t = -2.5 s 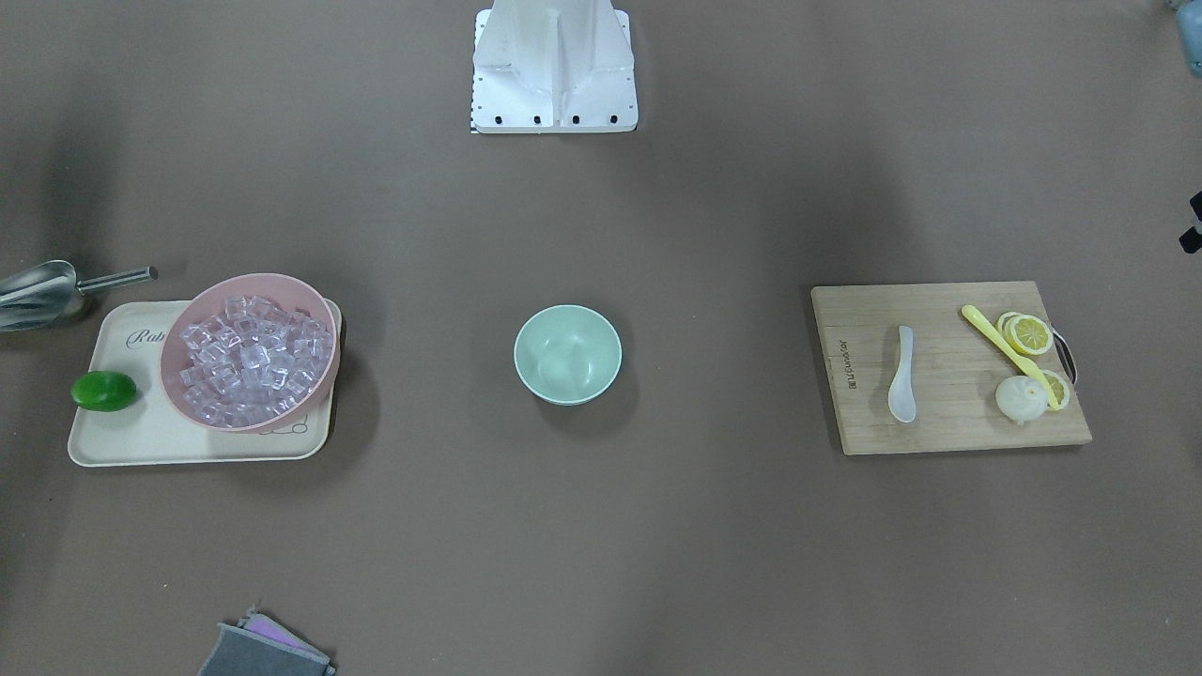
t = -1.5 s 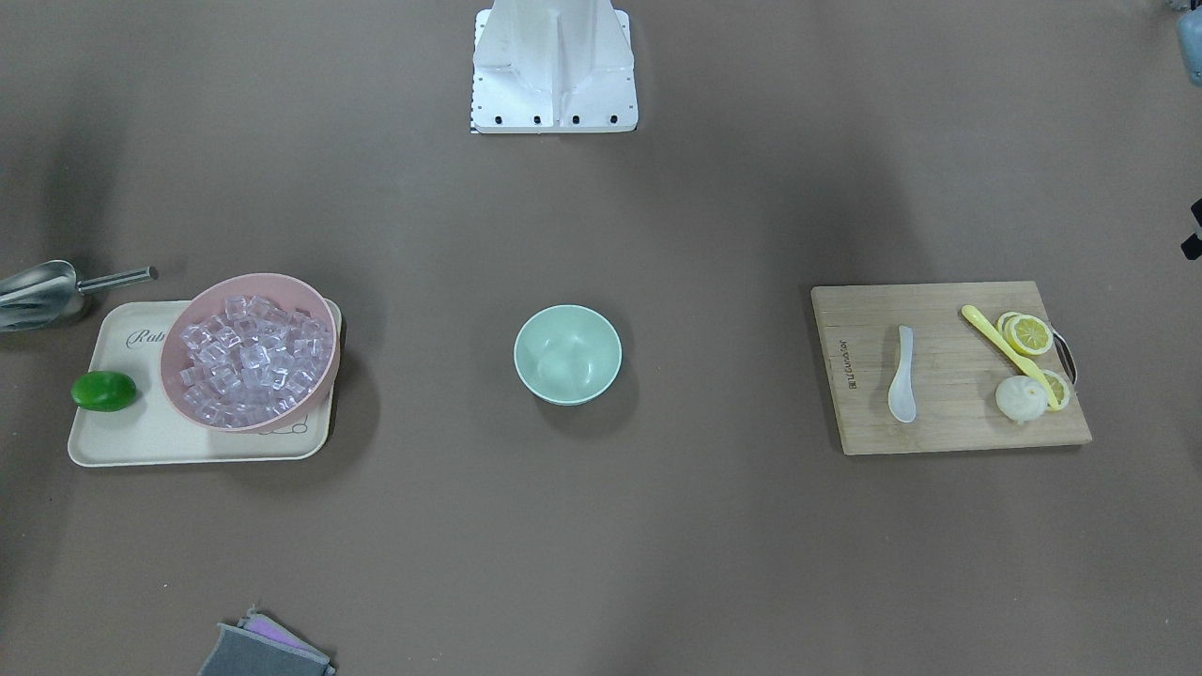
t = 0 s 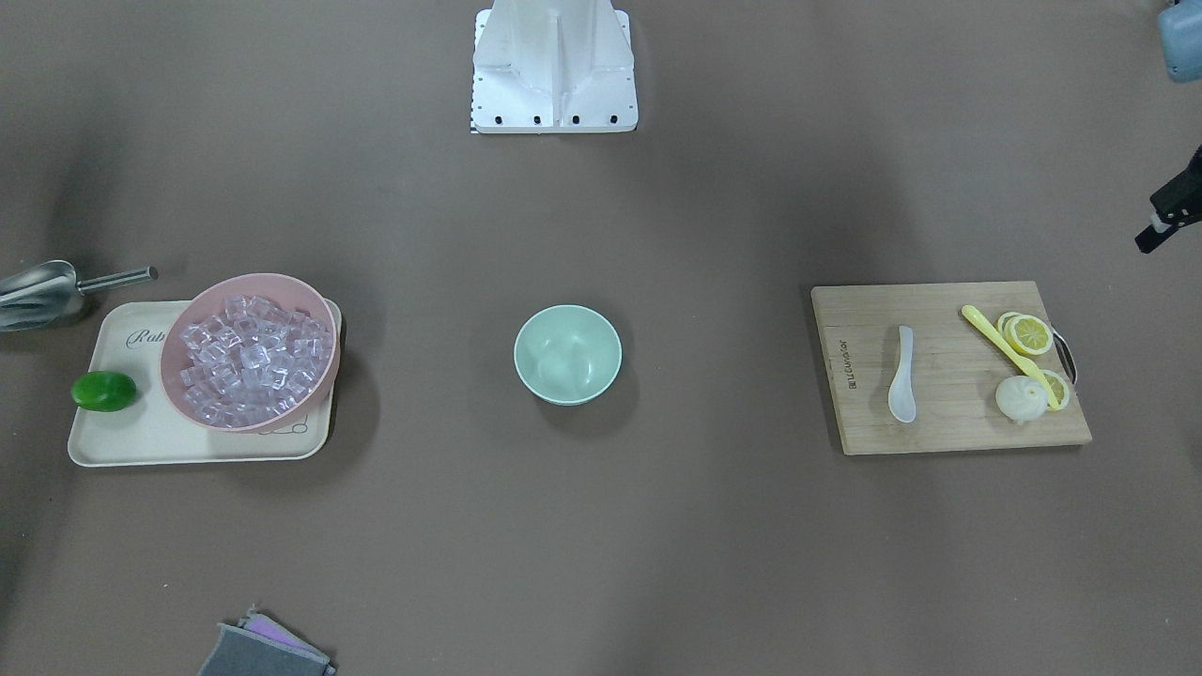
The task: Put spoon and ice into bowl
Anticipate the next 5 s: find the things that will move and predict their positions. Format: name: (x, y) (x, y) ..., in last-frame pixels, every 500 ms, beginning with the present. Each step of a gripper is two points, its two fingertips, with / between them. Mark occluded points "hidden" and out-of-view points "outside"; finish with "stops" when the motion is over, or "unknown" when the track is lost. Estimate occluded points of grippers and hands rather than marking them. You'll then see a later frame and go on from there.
white ceramic spoon: (903, 377) (903, 377) (903, 377) (903, 377) (904, 379) (905, 380) (889, 380) (855, 379) (810, 374) (706, 356) (603, 337)
robot's left gripper: outside/(1142, 250) (1107, 285)/(1035, 277) (1005, 312)/(944, 304) (950, 347)/(900, 339) (941, 366)/(901, 358) (934, 366)/(898, 359) (921, 362)/(888, 355) (902, 359)/(891, 356) (789, 347)/(777, 344) (622, 309)/(610, 307) (589, 310)/(578, 308)
robot's right gripper: outside (18, 278)/outside (133, 284)/(55, 292) (161, 295)/(82, 304) (164, 295)/(85, 305) (164, 294)/(85, 304) (161, 293)/(83, 303) (161, 292)/(82, 301) (172, 296)/(94, 305) (195, 312)/(118, 321) (213, 316)/(136, 326)

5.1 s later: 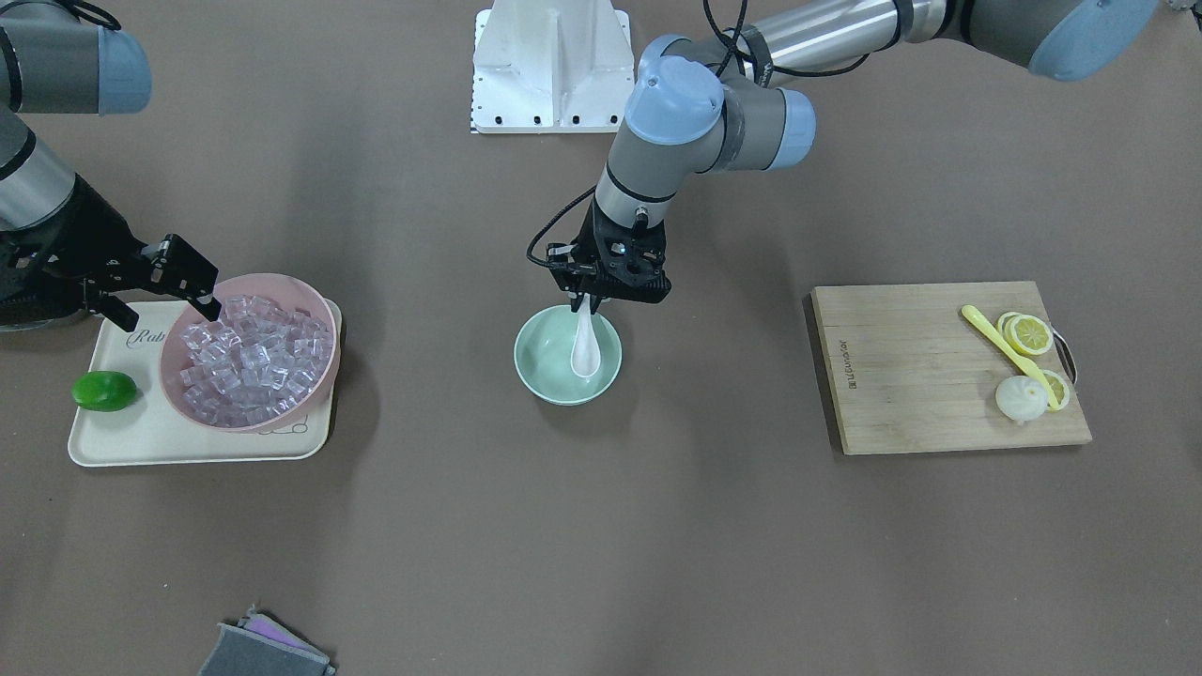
clear ice cube: (254, 355) (254, 355) (254, 355) (254, 355) (254, 355) (254, 355) (254, 355) (252, 356) (249, 358) (247, 360) (336, 347)
robot's left gripper: (588, 311)/(576, 309) (614, 305)/(554, 296) (666, 307)/(599, 297) (677, 309)/(609, 300) (677, 310)/(610, 300) (678, 310)/(610, 300) (681, 311)/(614, 302) (682, 311)/(615, 302) (681, 311)/(615, 302) (682, 308)/(614, 298) (734, 304)/(666, 290)
robot's right gripper: (216, 316)/(138, 326) (236, 317)/(163, 327) (277, 331)/(214, 341) (266, 345)/(228, 352) (265, 352)/(227, 360) (269, 352)/(232, 360) (270, 352)/(236, 359) (271, 351)/(239, 359) (266, 353)/(240, 359) (258, 357)/(231, 363) (311, 354)/(284, 359)

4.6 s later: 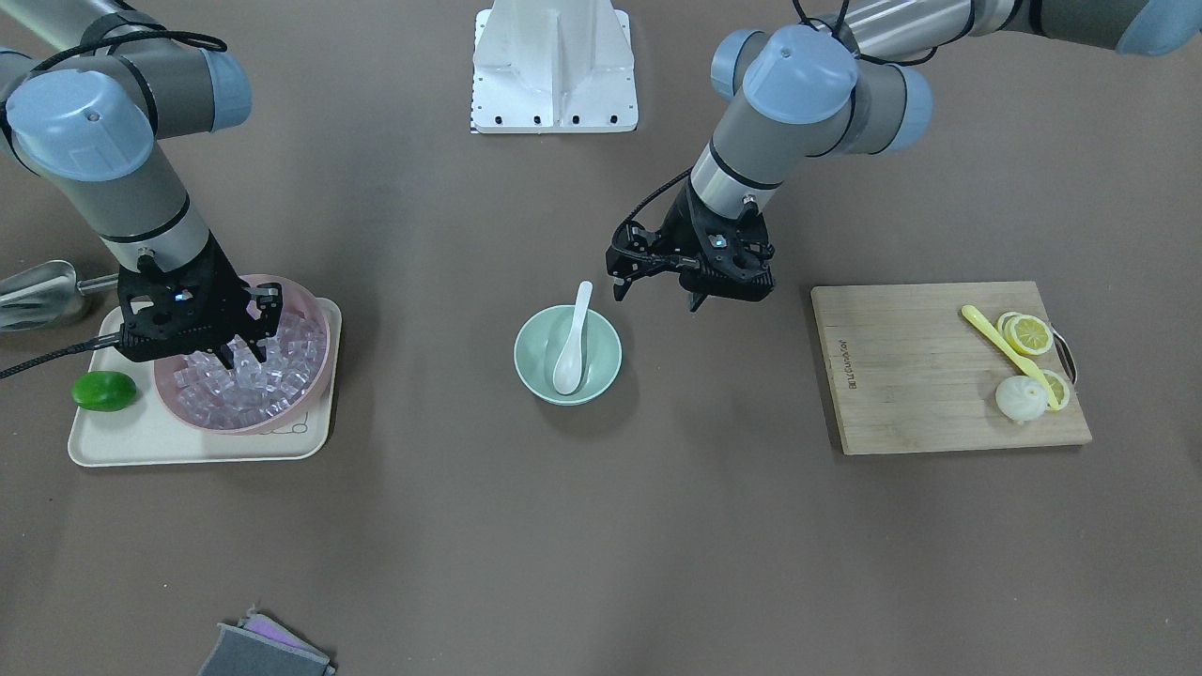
clear ice cube: (246, 361) (373, 341) (498, 330) (545, 362) (567, 377) stops
robot's left gripper: (688, 308)/(620, 297) (771, 305)/(703, 288) (897, 311)/(830, 291) (913, 313)/(845, 294) (914, 315)/(846, 296) (930, 321)/(862, 304) (994, 324)/(924, 305) (1118, 277)/(1047, 263) (1190, 246)/(1120, 240) outside/(1140, 236) outside/(1136, 231)
robot's right gripper: (262, 359)/(235, 365) (354, 345)/(327, 349) (510, 328)/(486, 329) (573, 352)/(543, 352) (533, 350)/(461, 353) (321, 370)/(241, 377) (64, 357)/outside outside outside stops

